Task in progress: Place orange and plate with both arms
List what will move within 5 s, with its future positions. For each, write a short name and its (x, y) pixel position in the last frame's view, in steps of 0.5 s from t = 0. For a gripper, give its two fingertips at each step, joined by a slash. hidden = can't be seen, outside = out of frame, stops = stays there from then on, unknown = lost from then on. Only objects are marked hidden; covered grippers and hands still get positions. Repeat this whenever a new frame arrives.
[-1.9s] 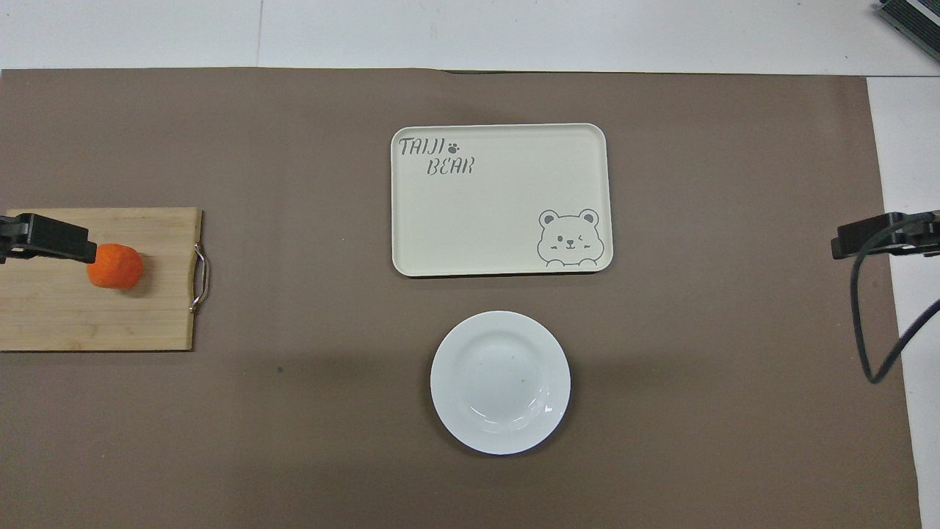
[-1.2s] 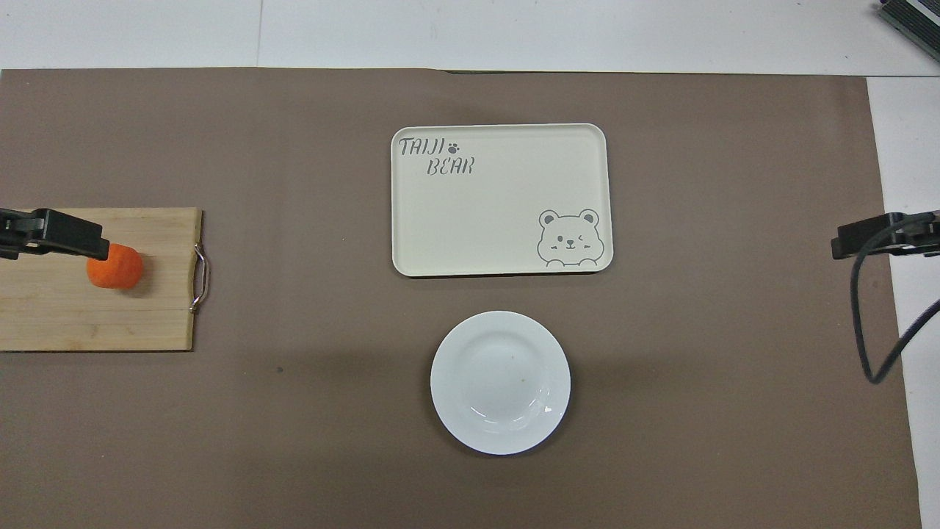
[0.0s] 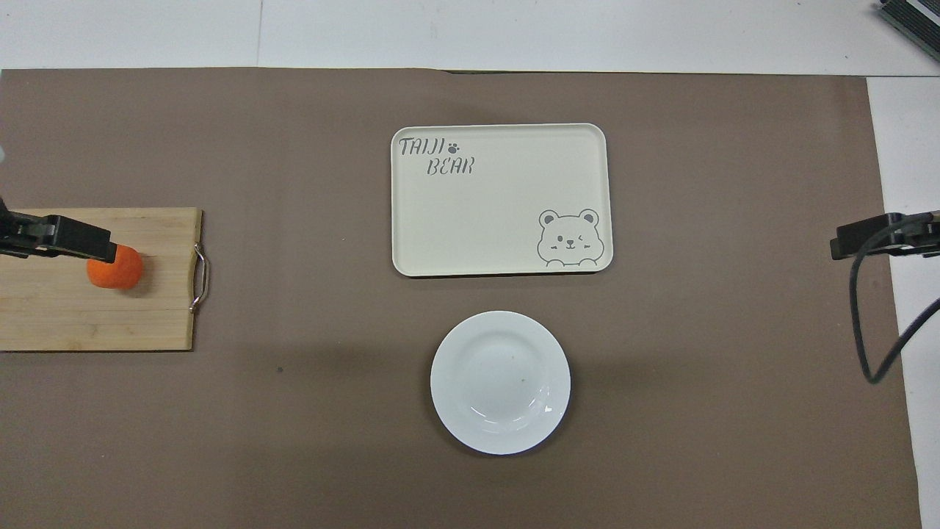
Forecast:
orange: (115, 266) (115, 266) (115, 266) (115, 266) (115, 266) (114, 266) (104, 260) (70, 238) (88, 243) (152, 257) (254, 280)
left gripper: (116, 253)/(109, 240) (87, 253)/(77, 251) (109, 257)/(102, 257) (125, 258)/(121, 255) (141, 270)/(141, 267) (140, 274)/(142, 273) (131, 268)/(131, 267) (109, 248)/(104, 241) (134, 252)/(131, 242) (200, 263)/(199, 252) (305, 282)/(301, 275)
right gripper: (831, 250)/(837, 238) (830, 256)/(836, 244) (821, 270)/(827, 259) stops

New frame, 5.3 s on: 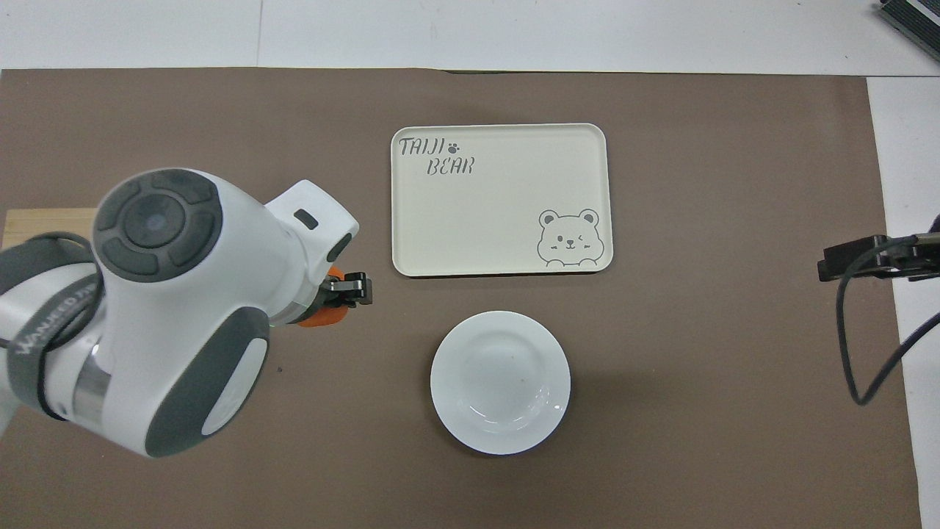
orange: (316, 294) hidden hidden (502, 379) (501, 380) (501, 381) (501, 381) (501, 381) (501, 381) (501, 381) (494, 364)
left gripper: (369, 294)/(363, 288) (468, 342)/(465, 339) (527, 370)/(524, 366) (527, 343)/(524, 337) (440, 283)/(432, 276) (339, 236)/(326, 228) (219, 227)/(208, 219) (127, 241)/(120, 228) (109, 256)/(102, 241) stops
right gripper: (820, 270)/(825, 259) (820, 270)/(825, 259) (820, 270)/(825, 259) (820, 270)/(825, 259) (810, 272)/(819, 260) (777, 271)/(790, 260) (697, 267)/(717, 255) (615, 278)/(634, 266) (561, 323)/(578, 314) (540, 358)/(557, 351) (533, 365)/(548, 360)

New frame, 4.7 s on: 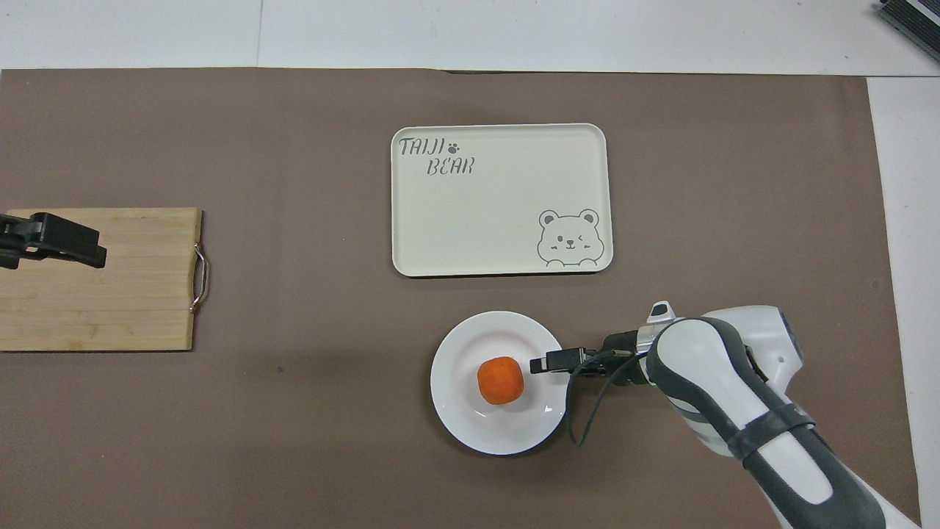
orange: (501, 381) (489, 348) (480, 329) (479, 293) (478, 218) (479, 181) (485, 184) (492, 186) (506, 188) (516, 191) (524, 200)
white plate: (501, 382) (494, 376) (492, 367) (492, 328) (488, 254) (489, 214) (498, 215) stops
right gripper: (532, 366)/(548, 360) (534, 365)/(549, 359) (537, 357)/(546, 353) (539, 319)/(542, 317) (537, 250)/(540, 249) (537, 213)/(540, 212) (543, 212)/(546, 211) (549, 209)/(556, 205) (562, 194)/(577, 187) (615, 185)/(622, 176) (719, 232)/(723, 218)

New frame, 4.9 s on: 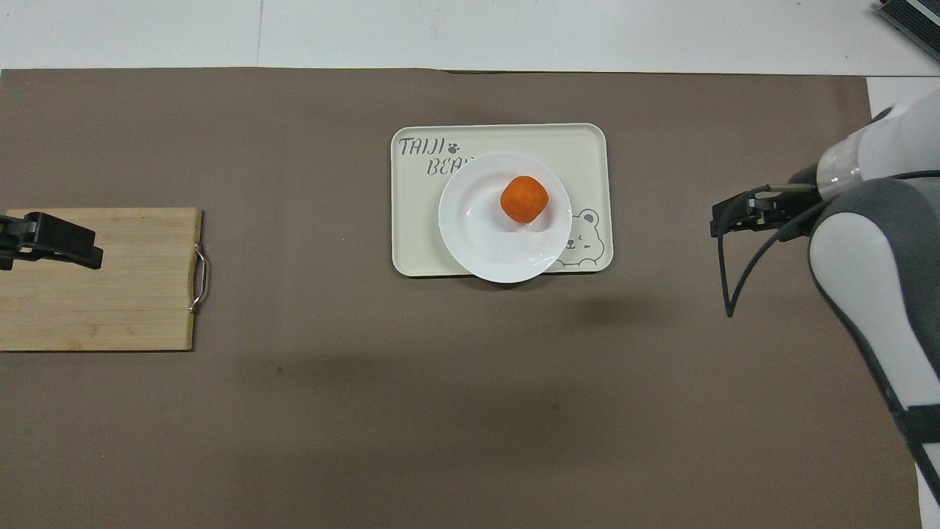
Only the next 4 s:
right gripper: (711, 229)/(714, 215) (782, 255)/(787, 242) (798, 263)/(805, 251) (836, 260)/(845, 248) (865, 262)/(877, 250) (844, 276)/(853, 267) (843, 264)/(852, 255) stops

